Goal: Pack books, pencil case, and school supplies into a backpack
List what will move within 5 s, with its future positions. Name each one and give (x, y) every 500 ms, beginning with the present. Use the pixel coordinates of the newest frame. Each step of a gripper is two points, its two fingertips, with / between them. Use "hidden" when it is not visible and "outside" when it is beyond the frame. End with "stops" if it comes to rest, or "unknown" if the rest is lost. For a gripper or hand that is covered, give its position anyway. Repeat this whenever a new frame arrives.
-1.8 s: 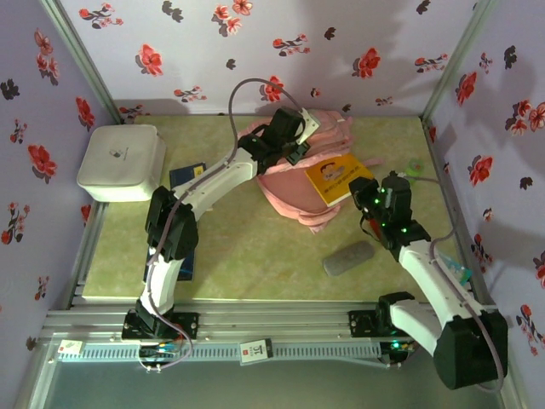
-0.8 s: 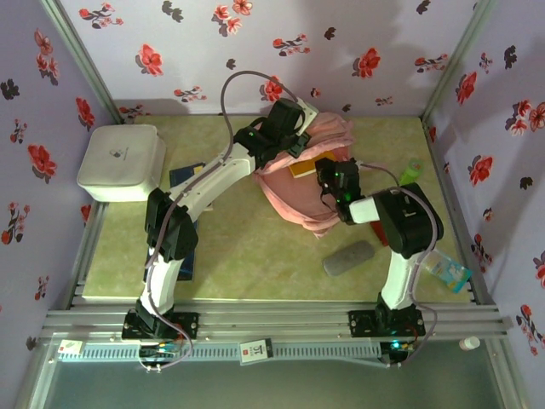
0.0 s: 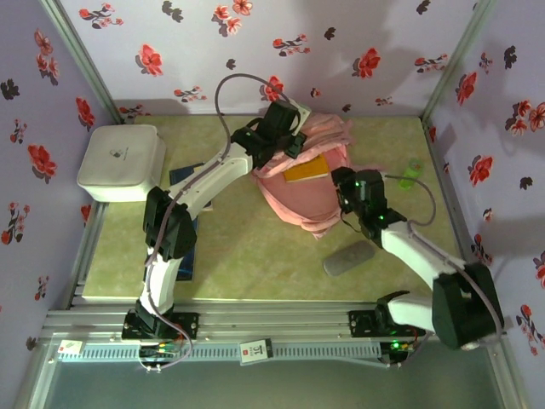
blue Little Prince book: (171, 248) (171, 248) (171, 248) (173, 248) (201, 242) (219, 238) (219, 238) (219, 238) (220, 238) (221, 238) (228, 230)
left gripper: (300, 152)/(297, 154) (287, 175)/(279, 182) (230, 198)/(228, 201) (199, 236)/(197, 239) (214, 236)/(212, 238) (223, 229)/(218, 235) (213, 230)/(202, 242) (202, 231)/(185, 249) (207, 230)/(190, 249) (211, 230)/(195, 249) (218, 218)/(202, 237)
right gripper: (333, 173)/(339, 193) (345, 175)/(349, 187) (313, 177)/(315, 182) (300, 173)/(303, 178) (297, 173)/(299, 178) (283, 183)/(285, 188) (260, 201)/(262, 205) (237, 218)/(238, 222) (238, 219)/(240, 222) (240, 219)/(242, 222) (243, 218)/(245, 221)

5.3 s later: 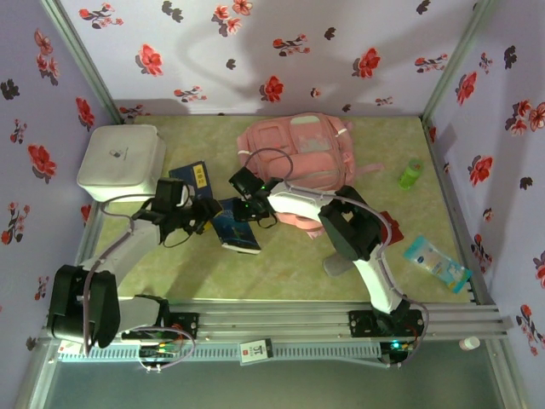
blue Little Prince book: (232, 225) (232, 225) (225, 196) (231, 162) (236, 139) (239, 136) (245, 140) (269, 147) (317, 151) (356, 155) (360, 161)
left gripper: (221, 210)/(206, 230) (219, 221)/(215, 225) (216, 192)/(214, 196) (221, 159)/(218, 164) (225, 138)/(223, 143) (229, 134)/(227, 139) (232, 137)/(225, 150) (245, 153)/(236, 169) (275, 174)/(269, 182) (302, 189)/(296, 196) (307, 196)/(301, 201)
right gripper: (244, 217)/(246, 221) (246, 216)/(248, 220) (245, 188)/(247, 194) (257, 166)/(263, 187) (260, 152)/(268, 181) (255, 150)/(262, 175) (261, 151)/(266, 163) (282, 155)/(285, 160) (324, 160)/(326, 164) (356, 166)/(359, 169) (360, 172)/(363, 175)

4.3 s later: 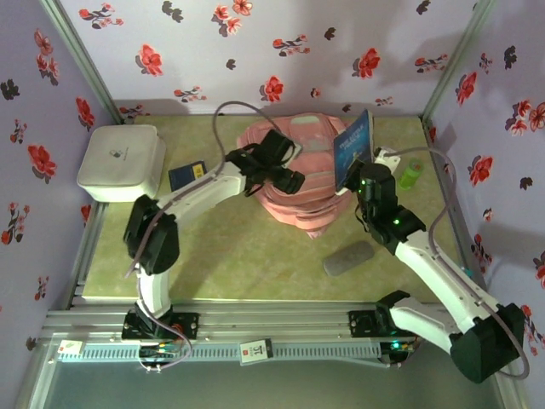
blue Little Prince book: (354, 153) (358, 159) (363, 165) (369, 169) (373, 175) (354, 182) (322, 179) (310, 166) (304, 157) stops
left gripper: (301, 187)/(294, 193) (305, 193)/(299, 199) (310, 199)/(304, 204) (310, 199)/(307, 202) (306, 182)/(304, 184) (301, 164)/(298, 167) (299, 162)/(296, 164) (295, 158)/(292, 161) (292, 155)/(289, 158) (290, 154)/(287, 157) (286, 153)/(283, 158)
right gripper: (354, 164)/(358, 167) (358, 169)/(362, 173) (362, 175)/(365, 178) (368, 179)/(371, 183) (372, 185)/(375, 188) (354, 186)/(357, 190) (324, 178)/(326, 183) (314, 170)/(315, 175) (309, 162)/(311, 171) (313, 161)/(317, 179) (335, 170)/(340, 188)

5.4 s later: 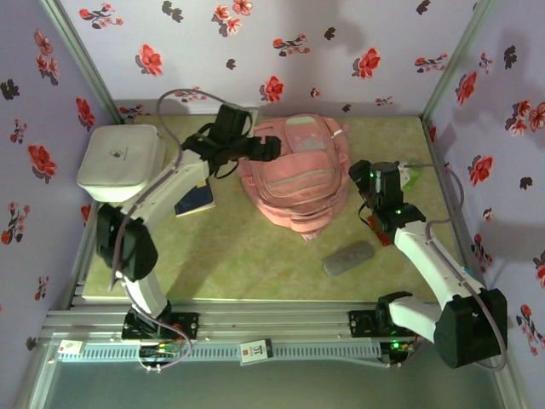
navy book with yellow label: (192, 188) (192, 188) (192, 189) (210, 200) (222, 208) (222, 208) (222, 208) (223, 207) (225, 206) (223, 200) (221, 192)
left gripper: (278, 150)/(272, 162) (217, 178)/(215, 181) (200, 191)/(198, 194) (212, 207)/(210, 210) (216, 203)/(208, 211) (210, 204)/(194, 219) (214, 211)/(195, 229) (218, 213)/(200, 229) (219, 213)/(204, 229) (218, 208)/(207, 219) (217, 201)/(210, 208)
right gripper: (351, 173)/(356, 185) (330, 173)/(332, 179) (316, 173)/(318, 178) (308, 173)/(310, 179) (274, 183)/(276, 188) (243, 198)/(245, 202) (238, 207)/(240, 210) (241, 208)/(243, 212) (243, 208)/(245, 211) (243, 203)/(245, 207) (243, 198)/(245, 202)

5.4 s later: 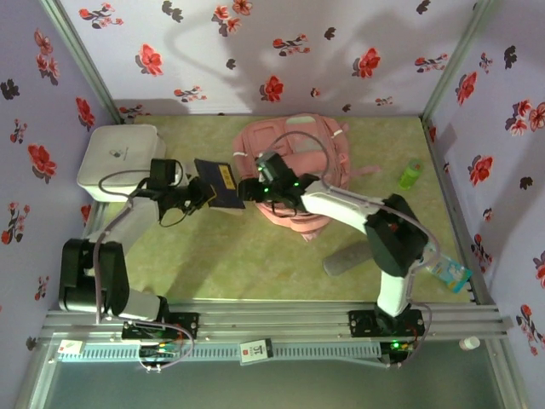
navy book with yellow label: (219, 186) (229, 137) (244, 130) (244, 129) (244, 128) (272, 131) (318, 138) (353, 149) (356, 155) (358, 158) (369, 163)
left gripper: (215, 195)/(213, 199) (227, 154)/(224, 158) (241, 145)/(238, 149) (241, 142)/(237, 149) (242, 139)/(236, 149) (249, 147)/(243, 159) (260, 163)/(255, 175) (301, 193)/(294, 201) (309, 202)/(301, 209) (307, 201)/(303, 204) (302, 194)/(299, 197)
right gripper: (243, 193)/(244, 199) (265, 166)/(275, 181) (262, 147)/(273, 176) (259, 143)/(267, 167) (256, 140)/(261, 158) (279, 144)/(282, 155) (319, 153)/(322, 157) (351, 161)/(354, 164) (353, 165)/(357, 169) (356, 168)/(359, 172) (365, 173)/(368, 177)

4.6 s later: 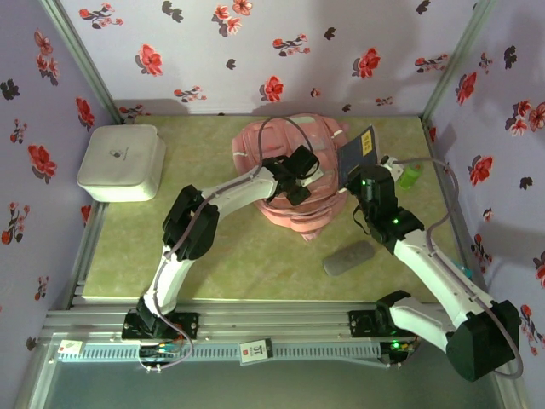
navy book with yellow label: (359, 158) (371, 164) (375, 175) (344, 176) (326, 174) (311, 165) (306, 162) (305, 161) hidden hidden hidden
left gripper: (307, 201)/(304, 204) (301, 193)/(298, 195) (297, 181)/(295, 183) (296, 169)/(294, 172) (296, 165)/(294, 168) (295, 163)/(293, 166) (293, 163)/(290, 166) (291, 163)/(288, 166) (273, 159)/(265, 171) (242, 162)/(234, 174) (241, 169)/(232, 181)
right gripper: (356, 169)/(359, 172) (367, 175)/(370, 178) (370, 185)/(373, 188) (343, 182)/(345, 186) (326, 179)/(328, 184) (313, 172)/(315, 176) (317, 172)/(321, 182) (327, 174)/(333, 192) (338, 175)/(343, 190) (330, 177)/(336, 190) (320, 185)/(328, 198)

